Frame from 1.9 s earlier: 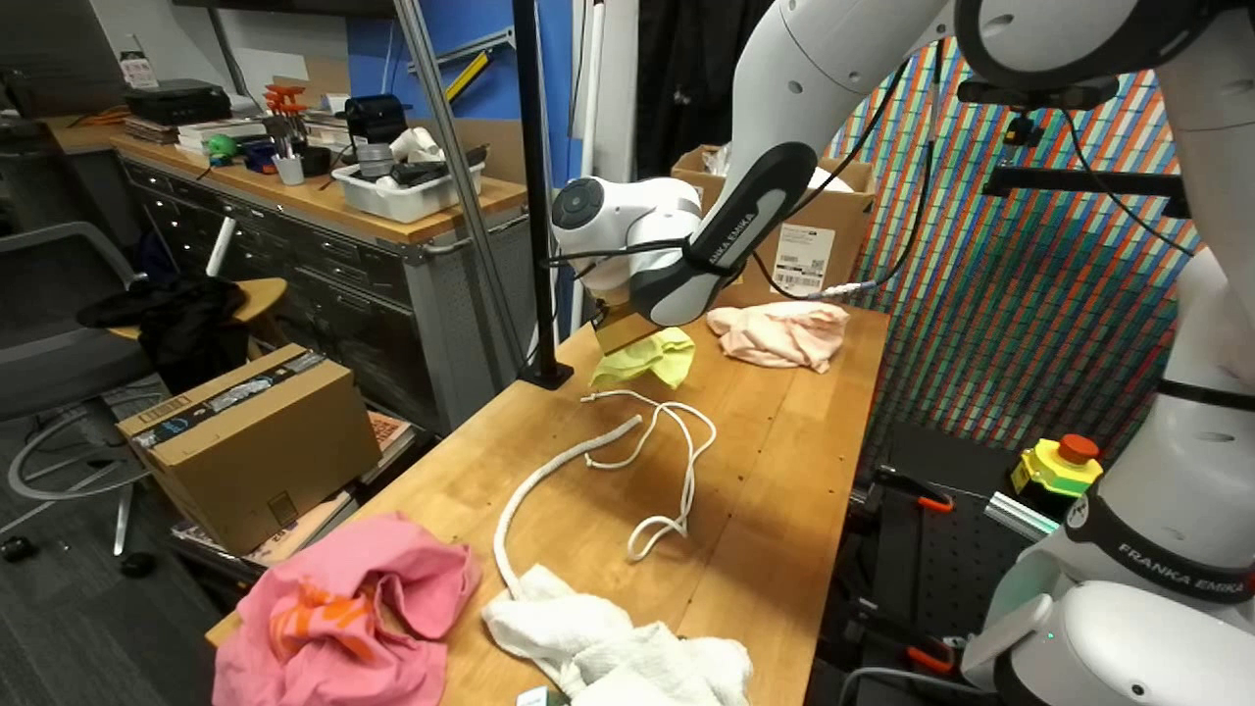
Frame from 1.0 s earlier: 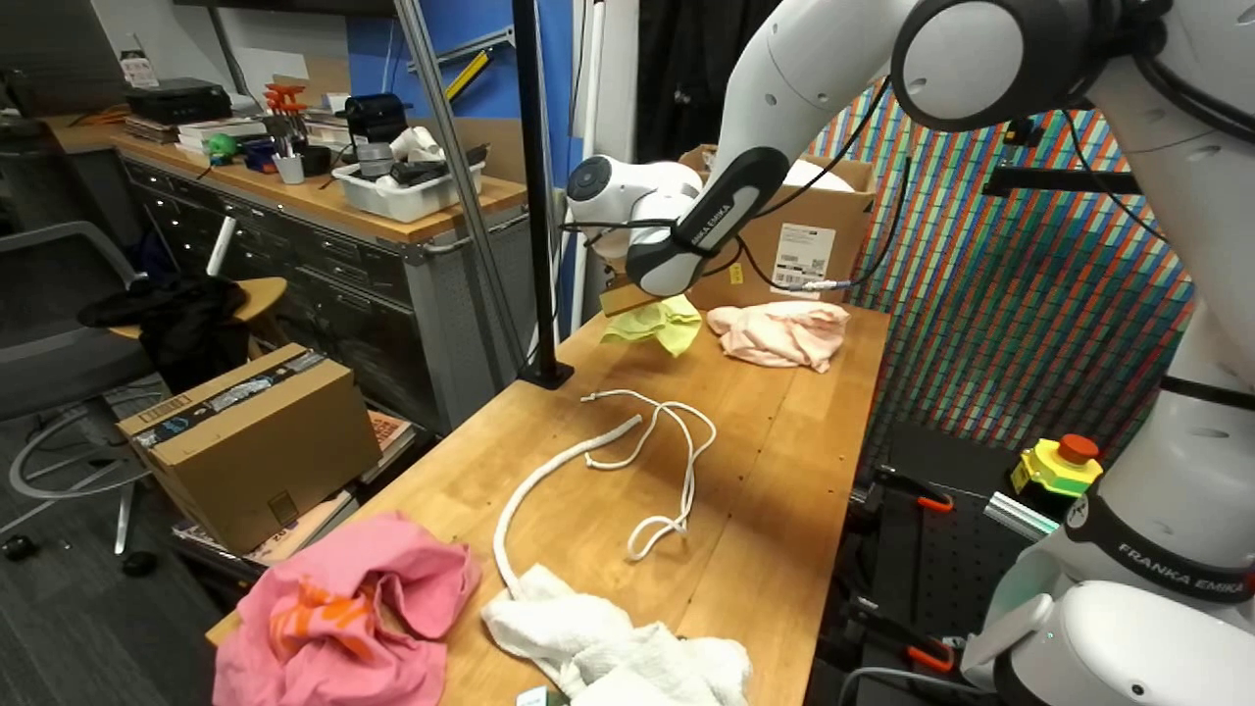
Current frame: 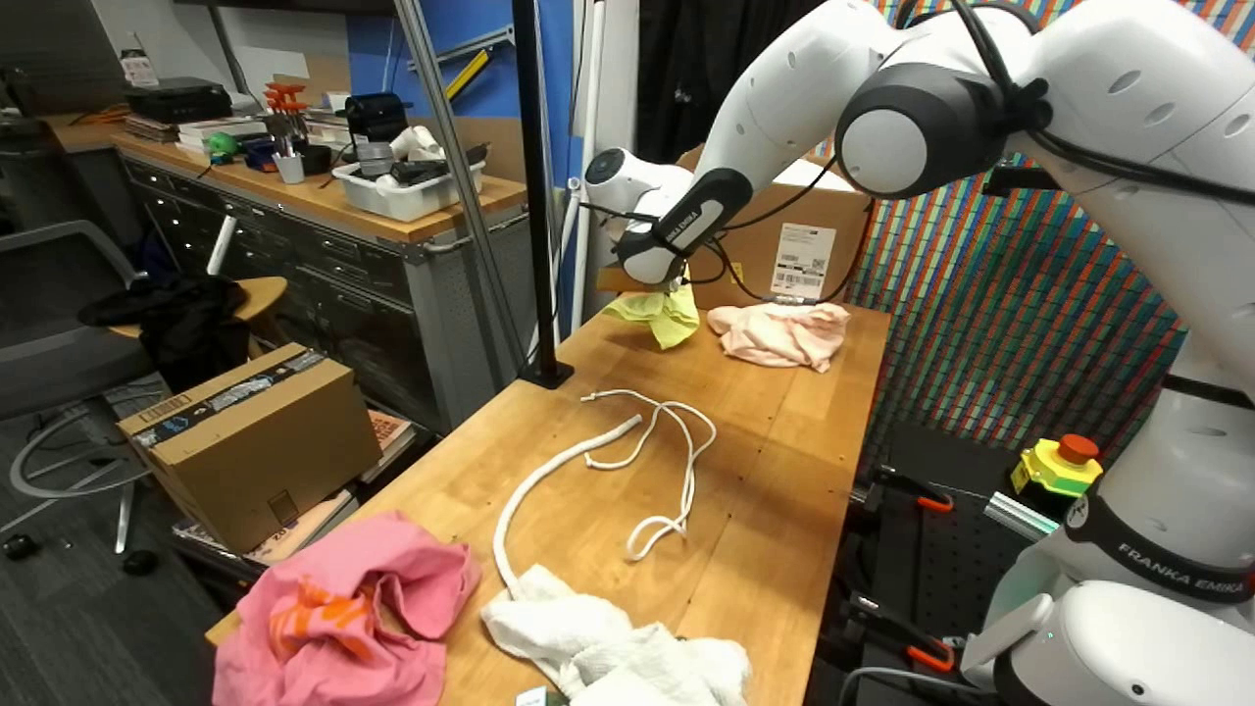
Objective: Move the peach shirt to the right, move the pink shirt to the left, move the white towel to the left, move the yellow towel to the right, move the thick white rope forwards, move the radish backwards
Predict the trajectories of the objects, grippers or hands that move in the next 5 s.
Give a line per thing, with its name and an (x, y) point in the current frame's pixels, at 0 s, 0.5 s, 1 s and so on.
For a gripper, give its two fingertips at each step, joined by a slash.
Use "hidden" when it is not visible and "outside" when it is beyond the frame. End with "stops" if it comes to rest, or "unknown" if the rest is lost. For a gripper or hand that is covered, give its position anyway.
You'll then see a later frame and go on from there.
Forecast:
gripper: (668, 291)/(661, 291) (679, 299)/(656, 298) (665, 305)/(623, 308) (652, 323)/(606, 336) (660, 353)/(613, 378) (660, 401)/(617, 440) (639, 430)/(601, 479) (610, 448)/(570, 501) (573, 474)/(527, 526) (544, 505)/(489, 553) (536, 516)/(478, 560)

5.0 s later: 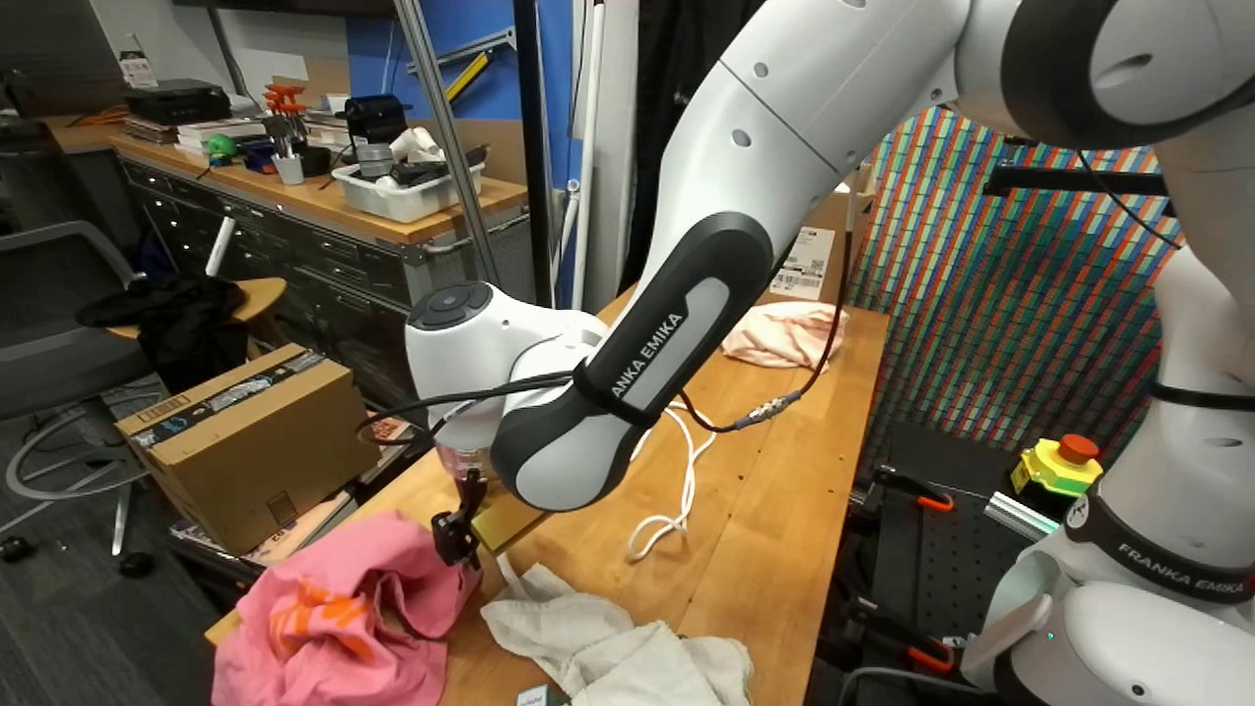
thick white rope: (545, 490) (545, 490) (545, 490) (545, 490) (545, 490) (545, 490) (554, 490) (560, 487) (561, 480) (561, 472) (557, 441)
gripper: (536, 516)/(478, 560) (544, 511)/(487, 550) (548, 507)/(492, 541) (547, 511)/(491, 545) (546, 510)/(489, 544) (550, 510)/(492, 539) (542, 510)/(512, 522) (533, 511)/(527, 514) (535, 488)/(529, 491) (538, 452)/(532, 455) (534, 392)/(529, 395)

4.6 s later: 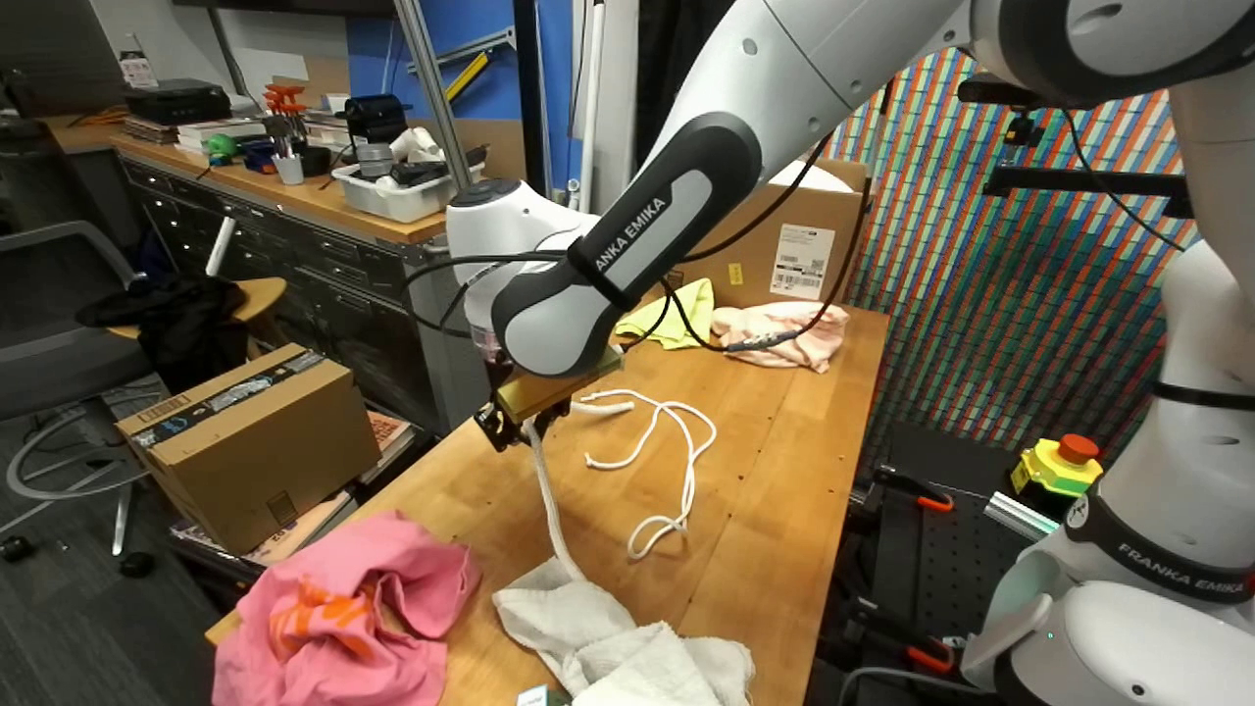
thick white rope: (561, 471) (556, 434) (552, 397) (549, 356) (547, 304) (558, 290) (598, 297) (659, 301) (725, 320) (768, 340) (784, 352)
gripper: (538, 442)/(532, 445) (534, 378)/(528, 381) (531, 315)/(525, 317) (529, 252)/(522, 254) (534, 188)/(526, 189) (545, 185)/(538, 185) (599, 205)/(592, 207) (671, 217)/(665, 219) (741, 236)/(734, 237) (793, 257)/(787, 258) (826, 262)/(820, 264)

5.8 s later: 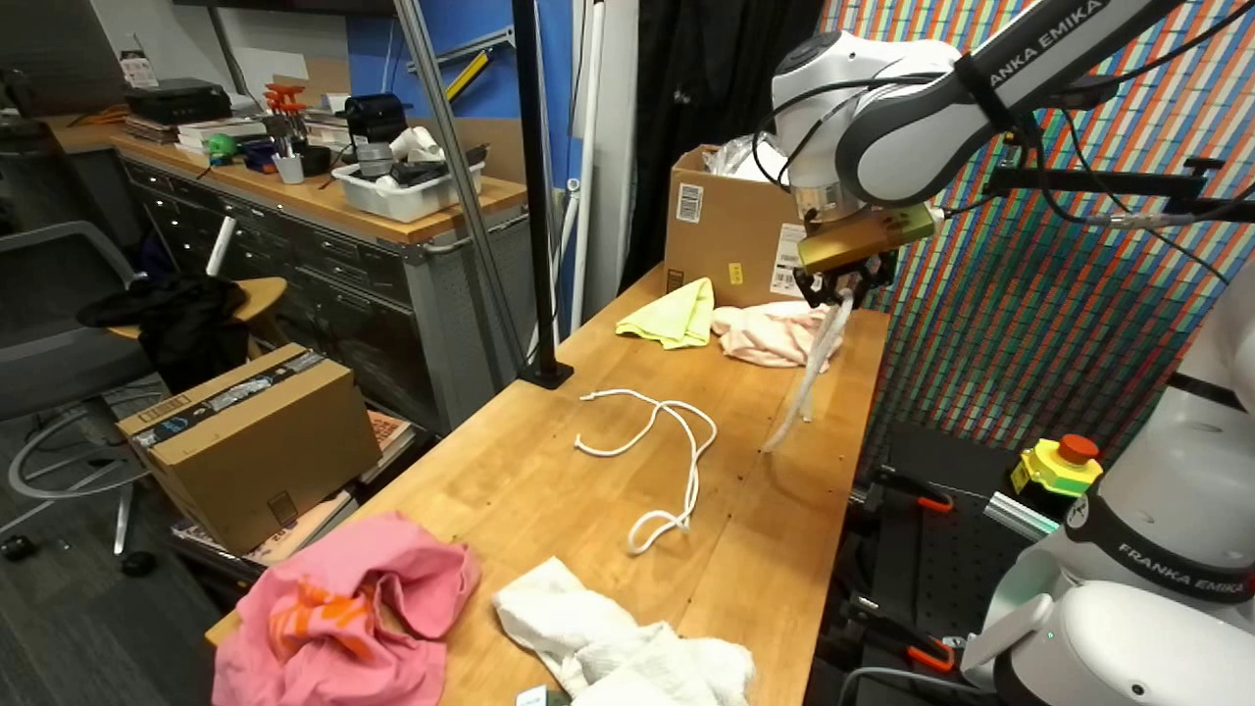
thick white rope: (810, 371) (809, 397) (807, 423) (806, 447) stops
gripper: (854, 305)/(848, 307) (855, 355)/(849, 357) (831, 402)/(826, 405) (798, 435)/(793, 438) (767, 459)/(762, 462) (768, 464)/(763, 466) (766, 445)/(751, 452) (760, 416)/(717, 435) (732, 410)/(683, 437) (694, 430)/(649, 472) (672, 469)/(641, 533)

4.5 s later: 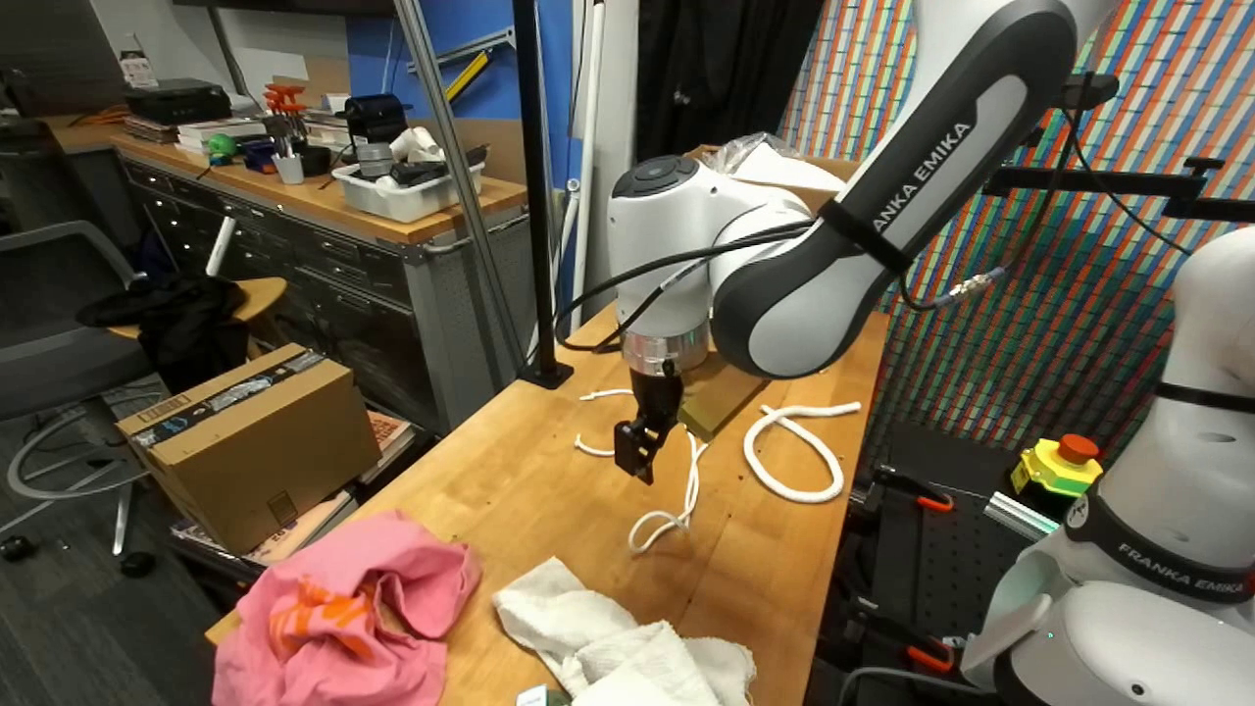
gripper: (692, 433)/(647, 476) (670, 471)/(640, 536) (625, 495)/(605, 577) (592, 527)/(592, 630) (549, 577)/(566, 702) (509, 645)/outside outside outside outside (519, 691)/outside (533, 665)/outside

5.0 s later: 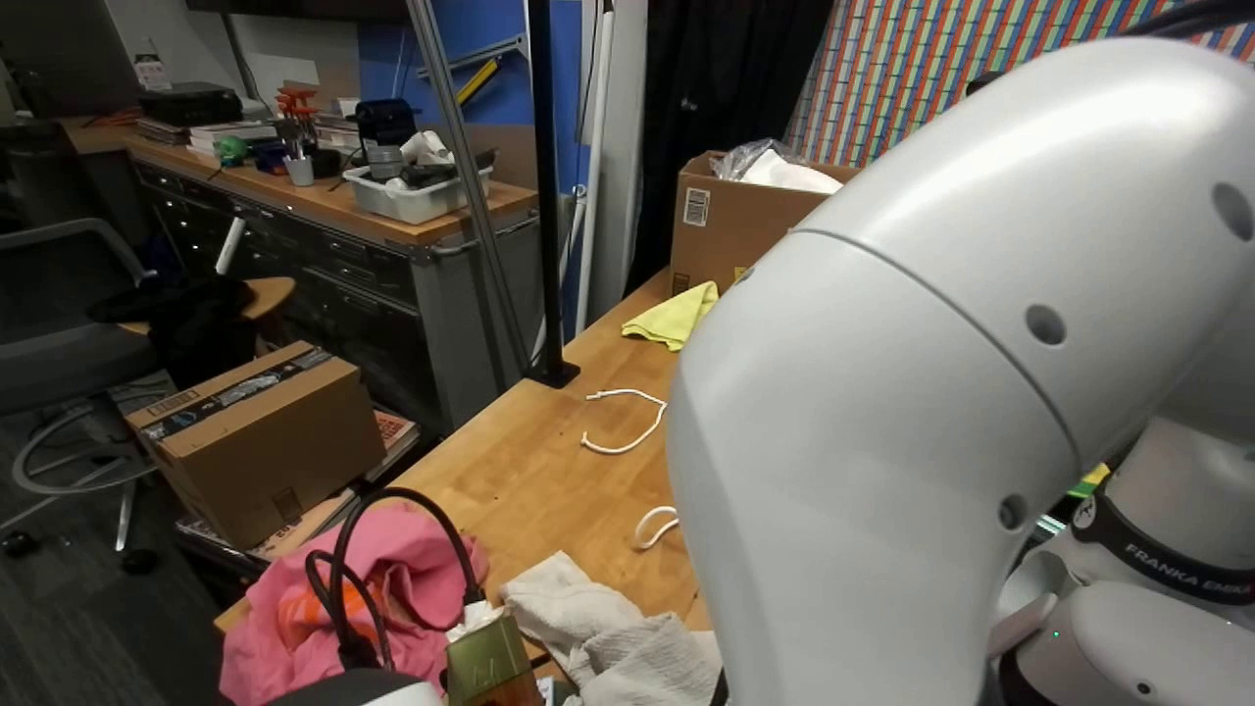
white towel: (627, 641) (627, 641) (627, 641) (627, 641) (627, 641) (627, 641) (619, 641) (603, 641) (584, 643) (563, 638) (561, 630)
gripper: (533, 665)/outside (548, 656)/outside (565, 688)/outside outside outside outside outside outside outside (433, 681)/(432, 695) (464, 645)/(463, 658)

